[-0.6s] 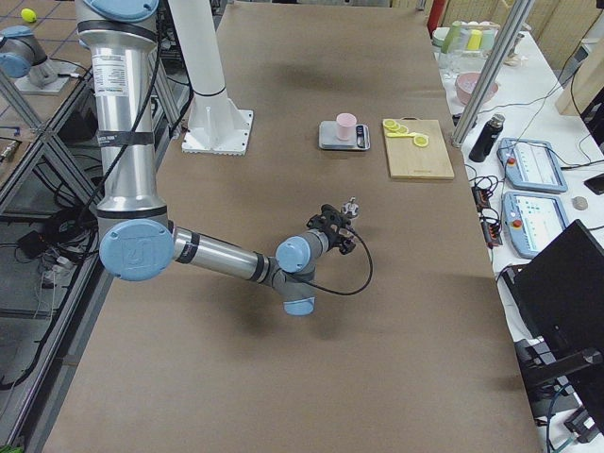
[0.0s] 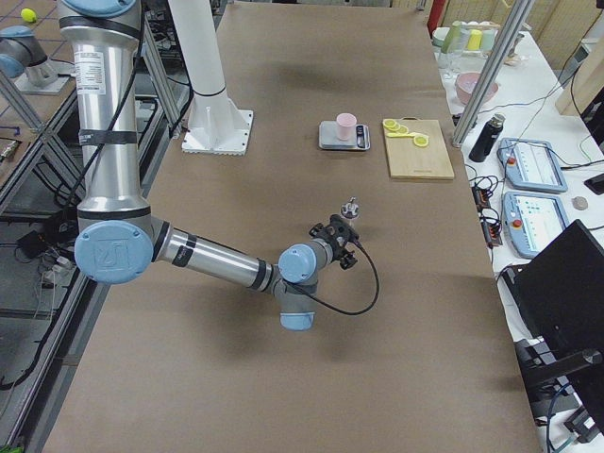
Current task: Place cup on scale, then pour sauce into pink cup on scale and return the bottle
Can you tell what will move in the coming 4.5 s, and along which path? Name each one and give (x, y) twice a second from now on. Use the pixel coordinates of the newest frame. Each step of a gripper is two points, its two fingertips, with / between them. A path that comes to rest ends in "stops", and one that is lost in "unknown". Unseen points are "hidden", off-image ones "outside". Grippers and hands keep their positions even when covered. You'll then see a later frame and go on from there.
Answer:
robot's right gripper: (334, 234)/(353, 256) (353, 246)/(368, 274) (374, 245)/(381, 278) (391, 262)/(395, 295) (400, 269)/(402, 304) (385, 280)/(384, 316) (361, 286)/(358, 323) (347, 285)/(343, 321) (342, 282)/(337, 317) (337, 287)/(332, 323)

